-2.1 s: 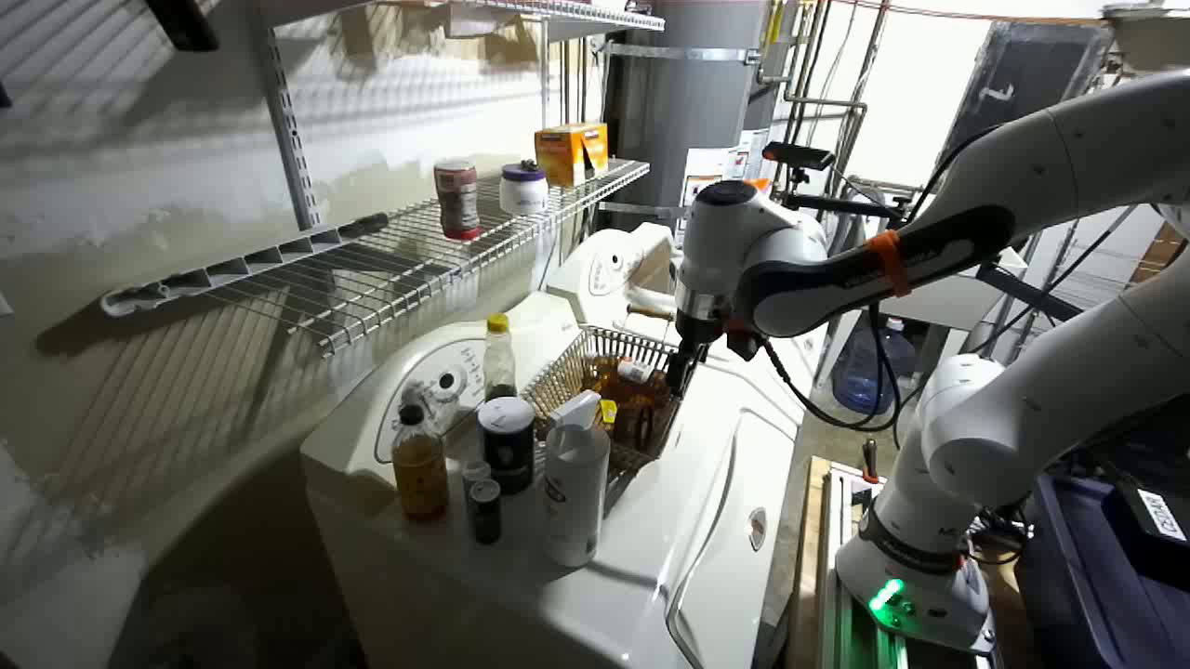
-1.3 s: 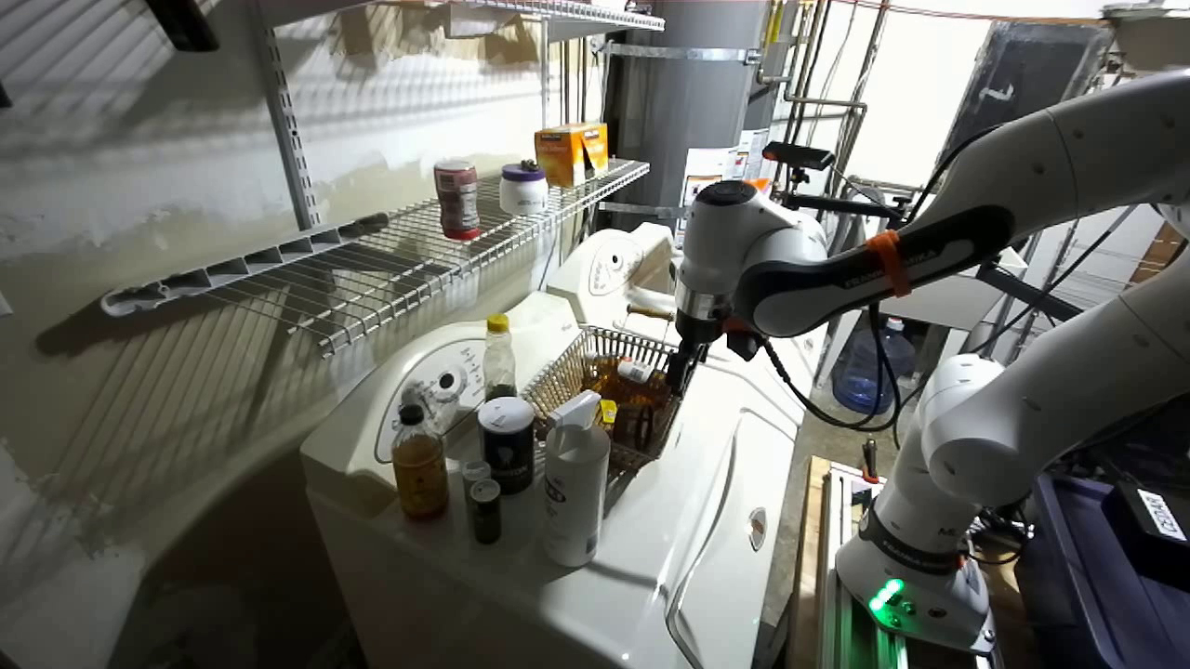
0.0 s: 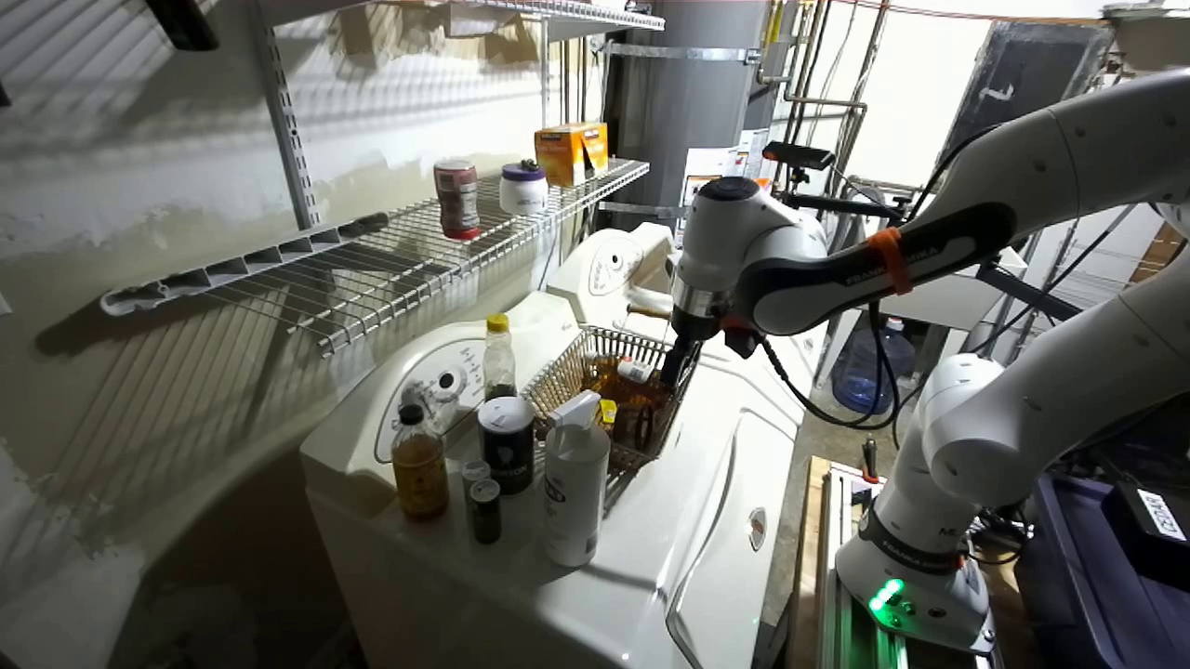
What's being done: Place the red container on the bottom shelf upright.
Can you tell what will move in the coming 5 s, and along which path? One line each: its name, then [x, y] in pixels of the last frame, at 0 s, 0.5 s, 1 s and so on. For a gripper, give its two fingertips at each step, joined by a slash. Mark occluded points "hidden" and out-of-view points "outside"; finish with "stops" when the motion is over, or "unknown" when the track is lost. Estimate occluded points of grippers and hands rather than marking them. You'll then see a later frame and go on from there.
gripper: [692, 359]/[671, 390] [678, 353]/[658, 384] [655, 333]/[637, 365] [593, 266]/[573, 294] [533, 227]/[508, 251] [531, 226]/[505, 251] [520, 209]/[493, 231] [499, 198]/[471, 217] [484, 196]/[454, 214] [481, 194]/[451, 211] [468, 203]/[446, 216]

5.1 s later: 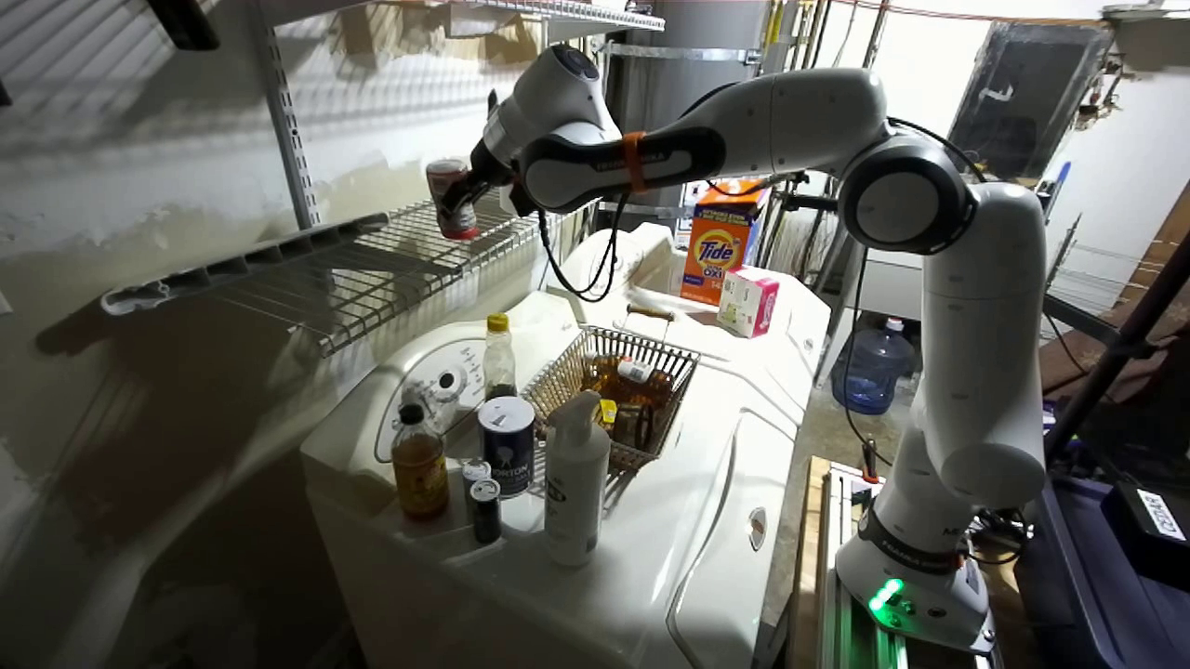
red container: [452, 199] [446, 198] [443, 198] [440, 208] [432, 225] stops
gripper: [467, 203]/[445, 216] [461, 199]/[446, 217] [452, 193]/[446, 219] [451, 197]/[455, 226] [447, 194]/[462, 239] [447, 183]/[463, 229] [458, 148]/[462, 194] [478, 157]/[467, 192] [486, 163]/[468, 193] [493, 169]/[464, 191] [507, 186]/[465, 197]

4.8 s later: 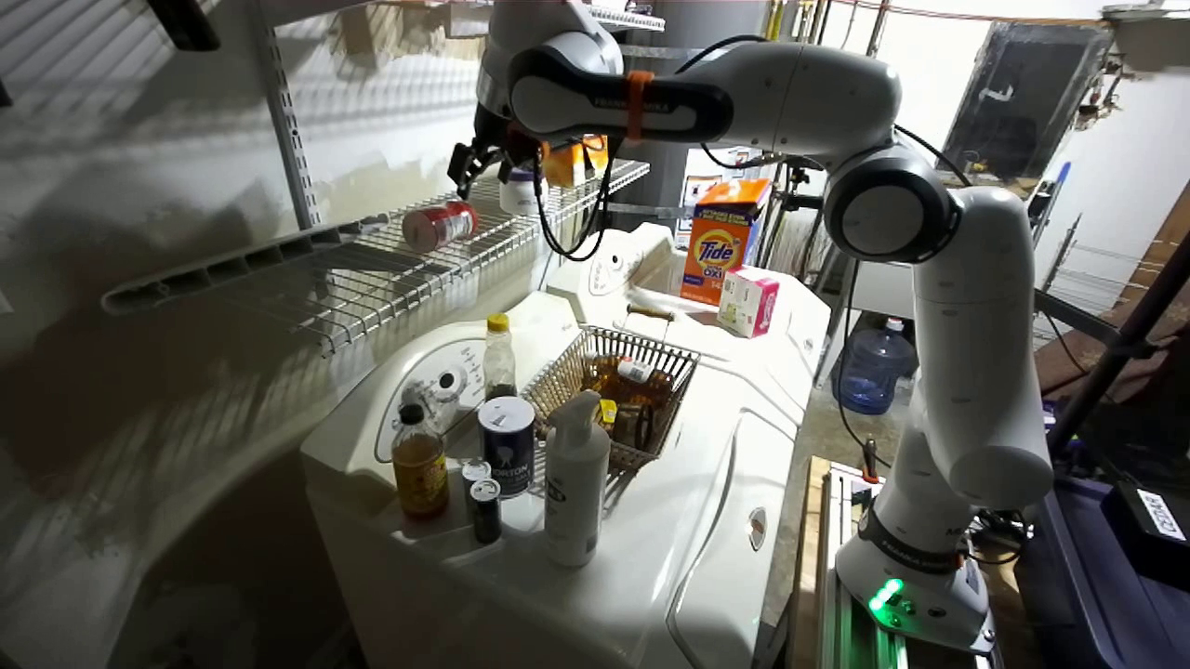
gripper: [502, 180]/[464, 195] [512, 198]/[465, 203] [499, 213]/[448, 205] [469, 196]/[421, 170] [458, 196]/[414, 165] [481, 206]/[434, 184] [489, 220]/[442, 202] [485, 224]/[440, 204] [476, 230]/[434, 206] [463, 229]/[430, 209] [459, 217]/[423, 200]

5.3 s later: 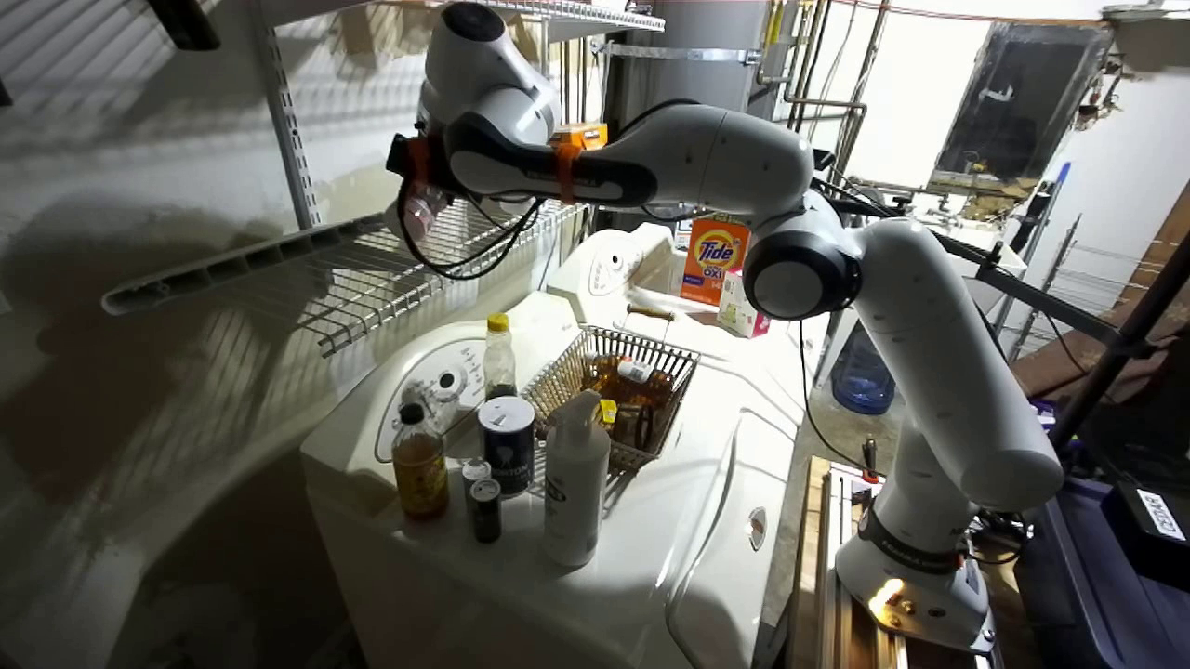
red container: [416, 210] [408, 201] [410, 196] [420, 192] [422, 194] [413, 199] [400, 207] [425, 190] [443, 182] [446, 190] [450, 198]
gripper: [450, 200]/[411, 186] [429, 182]/[389, 175] [419, 172]/[383, 176] [431, 168]/[400, 177] [434, 173]/[404, 183] [417, 177]/[389, 189] [401, 181]/[379, 197] [425, 164]/[405, 182] [452, 151]/[431, 168] [446, 165]/[424, 181] [456, 170]/[431, 189]

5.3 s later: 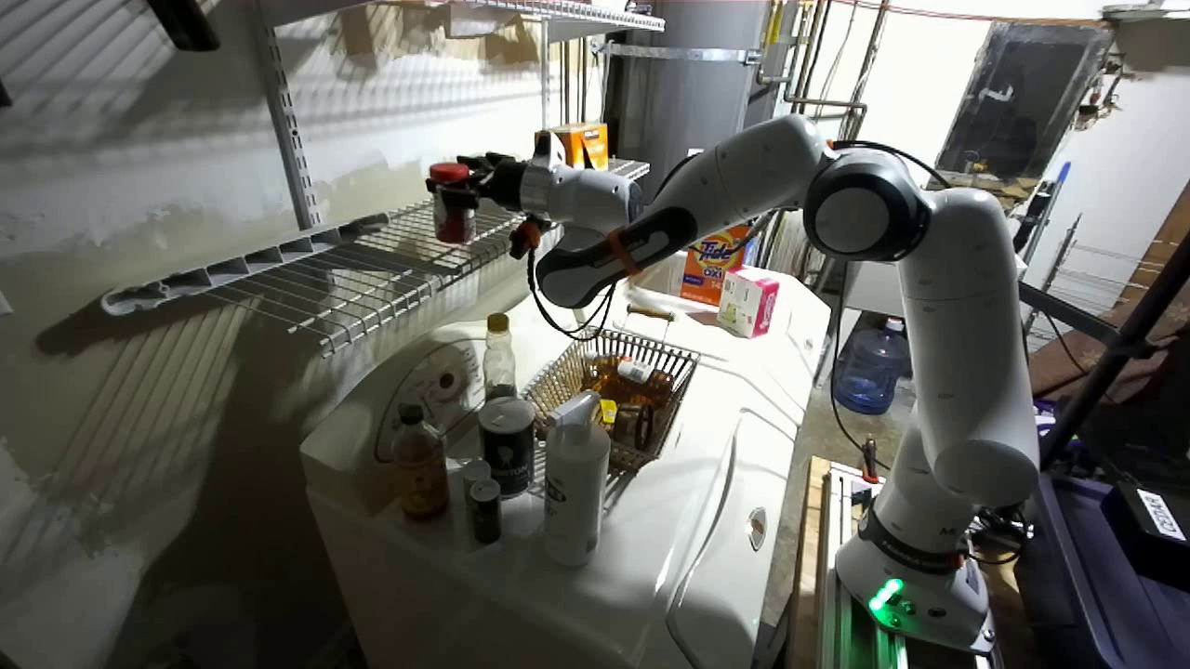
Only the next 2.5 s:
gripper: [455, 163]/[426, 185] [449, 141]/[421, 167] [465, 128]/[439, 158] [477, 126]/[450, 155] [487, 122]/[456, 148] [496, 115]/[466, 144]

